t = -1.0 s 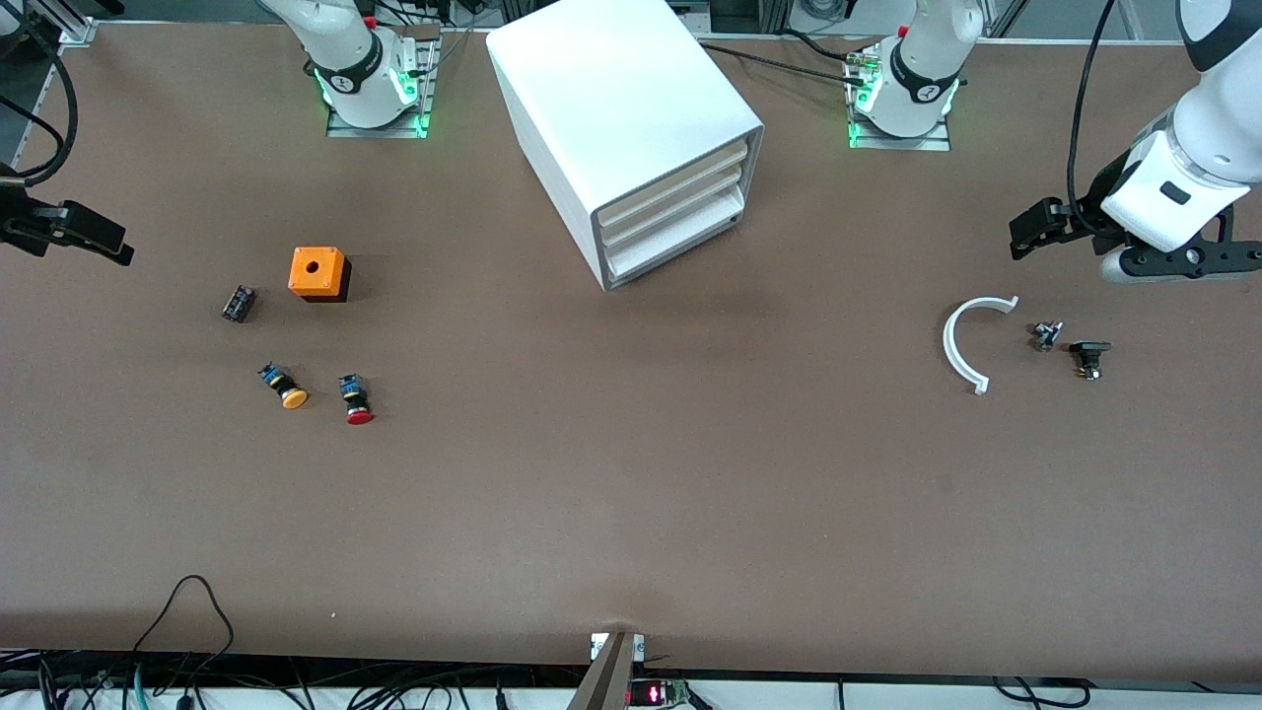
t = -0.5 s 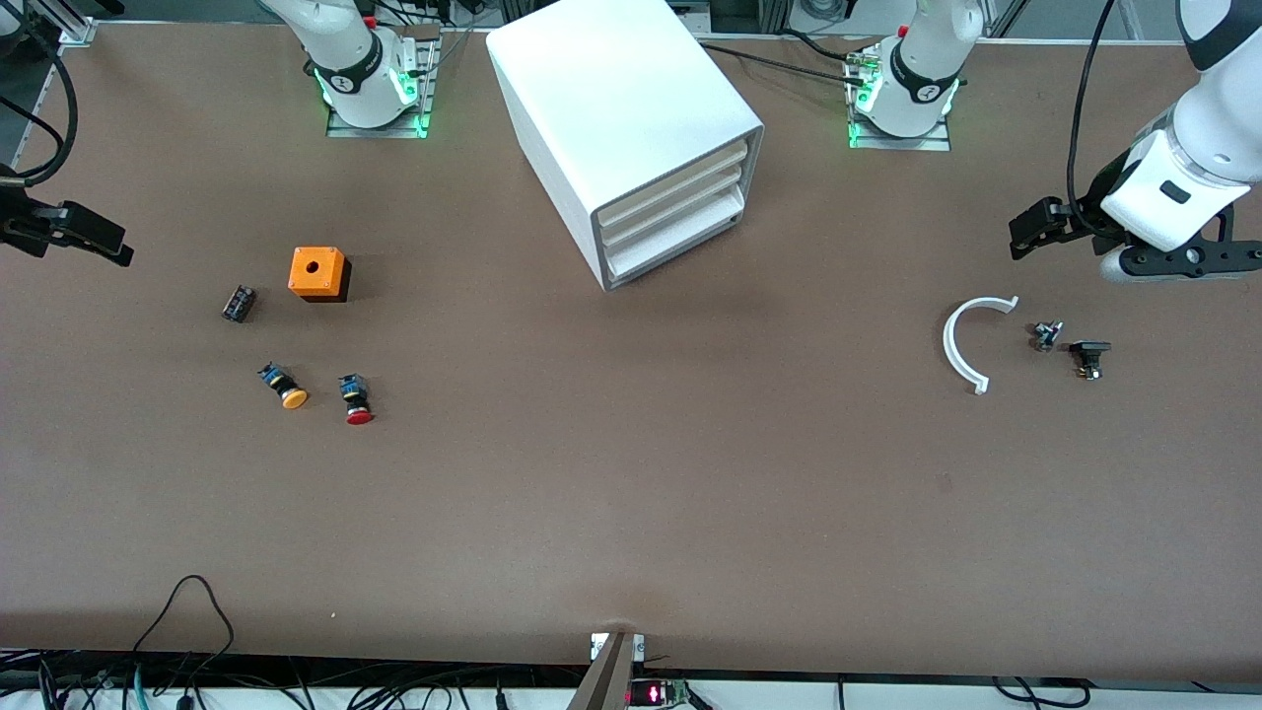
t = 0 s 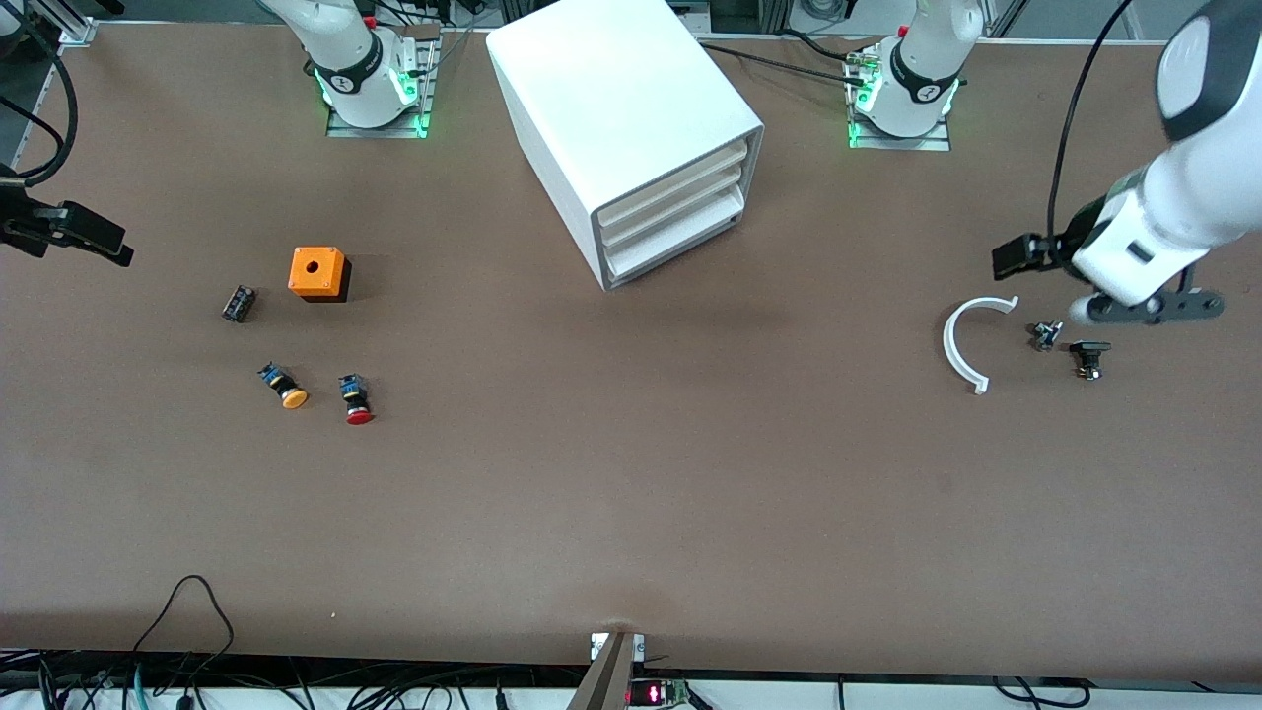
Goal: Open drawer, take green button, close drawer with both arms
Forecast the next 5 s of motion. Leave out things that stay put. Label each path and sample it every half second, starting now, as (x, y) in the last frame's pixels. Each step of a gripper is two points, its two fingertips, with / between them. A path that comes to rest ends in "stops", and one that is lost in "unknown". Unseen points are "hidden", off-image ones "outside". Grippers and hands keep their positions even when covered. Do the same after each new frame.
white bottom drawer: (641, 195) (641, 195) (641, 195) (641, 195) (641, 195) (681, 243) (693, 259) (703, 274) stops
green push button: hidden hidden hidden hidden hidden (684, 266) (695, 282) (707, 298) hidden hidden hidden
robot's left gripper: (996, 275)/(1067, 271) (906, 283)/(967, 286) (781, 285)/(815, 293) (706, 230)/(733, 246) (681, 209)/(703, 222) (721, 266)/(729, 270) (762, 315)/(780, 324) (921, 331)/(974, 365) (1037, 230)/(1115, 244) (1026, 234)/(1102, 245) (1027, 237)/(1103, 247)
robot's right gripper: (47, 250)/(125, 259) (50, 251)/(128, 259) (70, 256)/(150, 261) (97, 271)/(172, 275) (233, 326)/(300, 319) (373, 354)/(435, 329) (510, 369)/(559, 323) (618, 338)/(634, 280) (653, 318)/(656, 263) (685, 331)/(684, 279) (694, 330)/(690, 280)

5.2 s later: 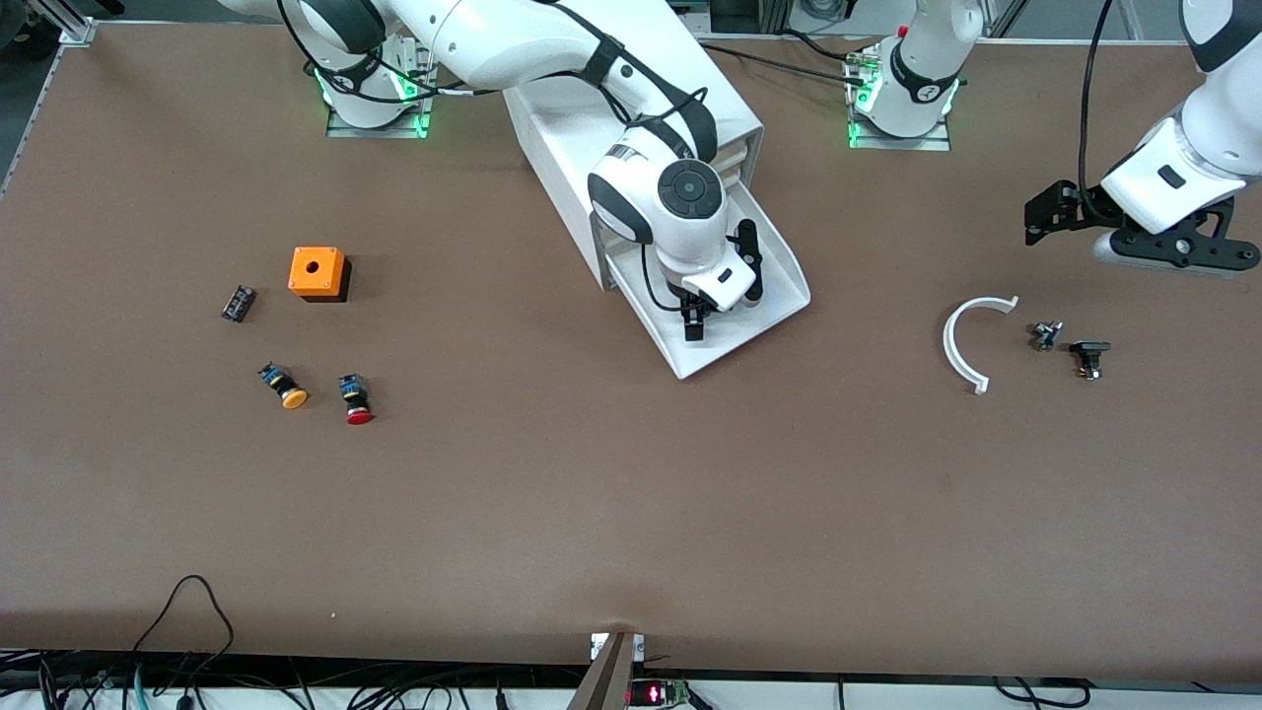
white bottom drawer: (706, 278) (706, 278) (706, 278) (706, 278) (706, 278) (706, 278) (706, 278) (693, 261) (671, 232) (649, 204) (641, 195)
green push button: hidden hidden hidden hidden (543, 429) (504, 410) (464, 391) (448, 381) stops
robot's left gripper: (1031, 239)/(1108, 248) (1037, 243)/(1113, 252) (1033, 246)/(1110, 256) (1013, 270)/(1085, 281) (1004, 286)/(1073, 296) (925, 341)/(987, 339) (807, 373)/(857, 360) (759, 360)/(806, 346) (721, 324)/(768, 313) (678, 260)/(725, 257) (699, 281)/(747, 276)
robot's right gripper: (692, 331)/(689, 283) (693, 325)/(692, 298) (694, 327)/(692, 306) (650, 376)/(657, 353) (482, 451)/(500, 431) (431, 408)/(452, 398) (426, 374)/(449, 366) (380, 370)/(435, 362) (306, 346)/(369, 350) (157, 333)/(223, 350) (122, 274)/(198, 290)

